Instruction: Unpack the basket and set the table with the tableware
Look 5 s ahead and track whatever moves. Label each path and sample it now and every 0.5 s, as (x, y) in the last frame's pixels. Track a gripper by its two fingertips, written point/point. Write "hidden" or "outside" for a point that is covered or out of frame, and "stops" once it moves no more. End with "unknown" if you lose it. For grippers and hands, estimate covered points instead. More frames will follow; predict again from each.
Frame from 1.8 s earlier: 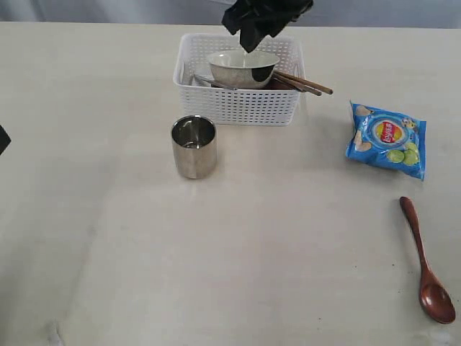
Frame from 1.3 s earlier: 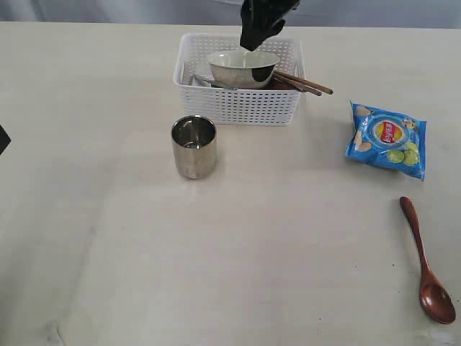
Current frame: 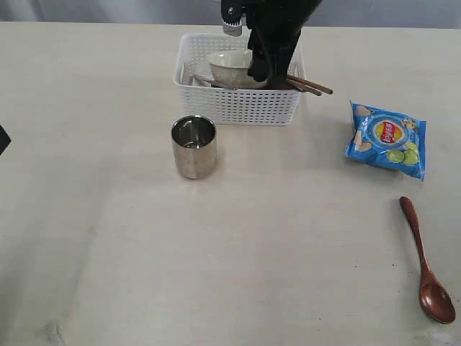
white ceramic bowl: (243, 69) (246, 67) (249, 65) (269, 56) (302, 43) (332, 104) (333, 213) (310, 250) (287, 242) (289, 240) (291, 238)
robot's right gripper: (253, 76)/(253, 50) (251, 91)/(251, 68) (249, 84)/(249, 74) (249, 72)/(249, 68) (288, 20)/(289, 17) (310, 125)/(312, 120) (336, 270)/(337, 263) (296, 285)/(297, 279) (278, 280)/(279, 275) (283, 278)/(283, 272) (283, 281)/(283, 275)

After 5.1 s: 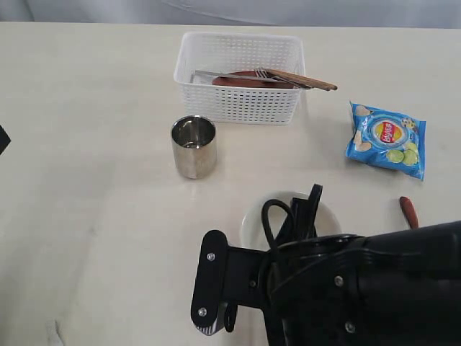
robot's right gripper: (283, 282)/(283, 277) (283, 285)/(284, 277) (283, 300)/(290, 259) (281, 294)/(292, 247) (414, 49)/(460, 23) (328, 56)/(351, 66) (328, 67)/(340, 73) (328, 80)/(339, 85) (312, 80)/(328, 88) stops

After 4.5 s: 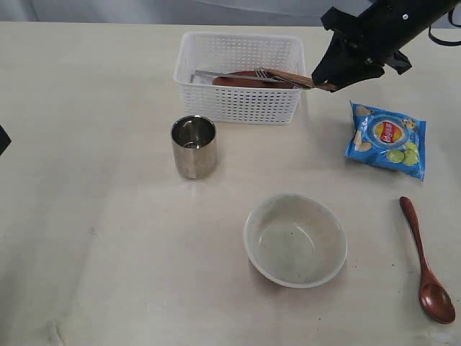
wooden chopstick: (300, 79) (300, 79) (300, 79) (301, 79) (302, 79) (300, 77) (296, 60) (303, 49) (316, 45) (325, 37) (328, 30)
robot's left gripper: (9, 135)/(9, 135) (9, 135)/(9, 135) (9, 135)/(9, 135) (9, 135)/(9, 135) (9, 135)/(9, 135) (9, 135)/(9, 135) (9, 135)/(9, 135) (9, 135)/(9, 135) (9, 135)/(9, 135) (9, 135)/(9, 135) outside
robot's right gripper: (313, 81)/(329, 88) (313, 81)/(329, 88) (315, 81)/(332, 89) (315, 79)/(332, 87) (321, 83)/(338, 90) (324, 88)/(327, 89) (324, 68)/(327, 69) (325, 50)/(328, 51) (345, 27)/(349, 29) (359, 52)/(363, 53) (365, 29)/(370, 30)

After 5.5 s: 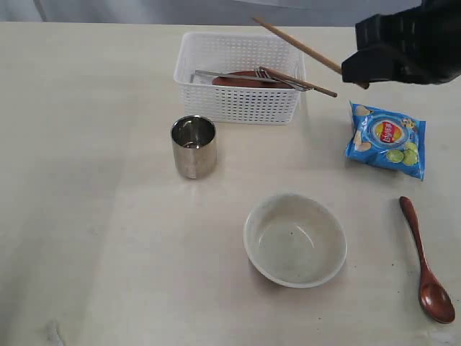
wooden chopstick: (310, 52) (279, 54) (273, 58) (270, 61) (270, 61) (272, 62) (274, 63) (263, 78) (252, 107) (259, 102) (246, 67)
robot's left gripper: outside (131, 68)/(135, 59) (205, 68)/(229, 40) (234, 57)/(257, 28) (254, 60)/(271, 25) (259, 60)/(269, 28) (264, 44)/(266, 40) (268, 51)/(269, 46) (264, 85)/(268, 82) (282, 164)/(286, 164) (290, 55)/(293, 59)
robot's right gripper: (344, 75)/(349, 76) (312, 81)/(317, 81) (305, 91)/(310, 92) (305, 91)/(310, 92) (305, 91)/(310, 92) (304, 95)/(309, 95) (303, 100)/(308, 100) (286, 103)/(323, 104) (356, 99)/(381, 95) (377, 110)/(400, 105) (378, 112)/(401, 106)

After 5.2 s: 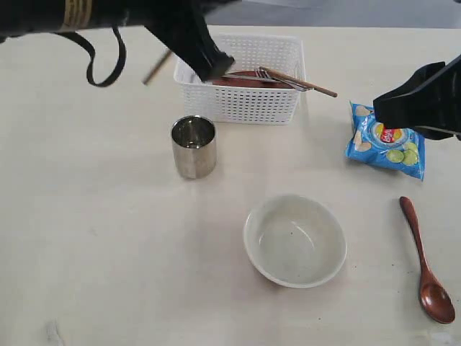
wooden chopstick: (210, 7) (134, 71) (192, 156) (260, 229) (278, 234) (279, 233) (279, 235) (281, 235) (282, 236) (280, 239) (281, 241)
robot's left gripper: outside (117, 42)/(121, 46) (230, 128)/(235, 128) (281, 200)/(286, 199) (285, 200)/(290, 198) (286, 207)/(291, 206) (284, 213)/(288, 212) (286, 213)/(290, 212) (287, 211)/(292, 210) (285, 218)/(290, 217) (283, 218)/(292, 216)
robot's right gripper: (378, 112)/(401, 106) (377, 104)/(400, 99) (377, 103)/(400, 99) (376, 98)/(400, 94) stops

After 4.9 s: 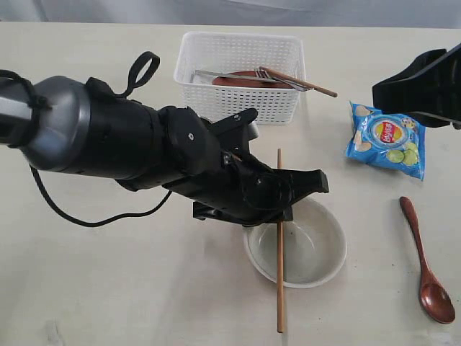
robot's left gripper: (285, 217)/(290, 216) (280, 218)/(295, 215) (280, 220)/(295, 218) (274, 221)/(302, 216) (280, 203)/(309, 198) (267, 68)/(267, 68) (180, 91)/(180, 91) (172, 86)/(173, 86) stops
robot's right gripper: (376, 98)/(400, 94) (376, 98)/(400, 94) (376, 98)/(400, 94) (376, 98)/(400, 94) (376, 98)/(400, 94) (372, 89)/(396, 83) (305, 28)/(324, 24) (311, 40)/(328, 37) (333, 71)/(358, 72) (325, 105)/(349, 95) (317, 110)/(340, 99)

